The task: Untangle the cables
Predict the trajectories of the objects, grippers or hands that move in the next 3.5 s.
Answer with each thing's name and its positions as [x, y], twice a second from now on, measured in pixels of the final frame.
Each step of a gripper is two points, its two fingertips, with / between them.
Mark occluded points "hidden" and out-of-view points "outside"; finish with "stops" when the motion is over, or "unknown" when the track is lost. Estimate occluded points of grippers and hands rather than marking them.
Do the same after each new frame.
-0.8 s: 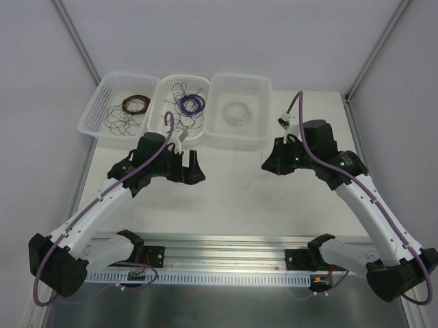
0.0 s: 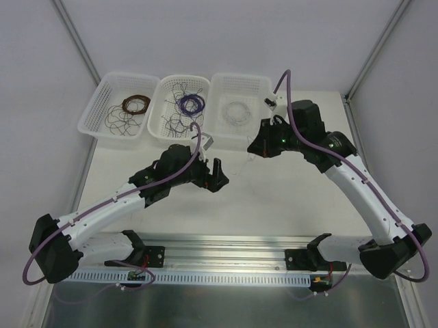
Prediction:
thin loose white wire: [245, 159] [249, 100] [240, 111] [236, 117] stops
robot's left gripper: [210, 169]/[228, 179] [163, 174]/[186, 173] [145, 180]/[170, 179] [141, 179]/[166, 177] [132, 176]/[157, 172] [109, 180]/[134, 172] [108, 189]/[133, 181] [106, 190]/[131, 180]
robot's right gripper: [249, 149]/[249, 149] [254, 87]/[254, 87] [254, 72]/[254, 72] [245, 111]/[258, 109] [291, 125]/[317, 126] [339, 162]/[371, 169] [344, 190]/[375, 199] [333, 192]/[362, 200]

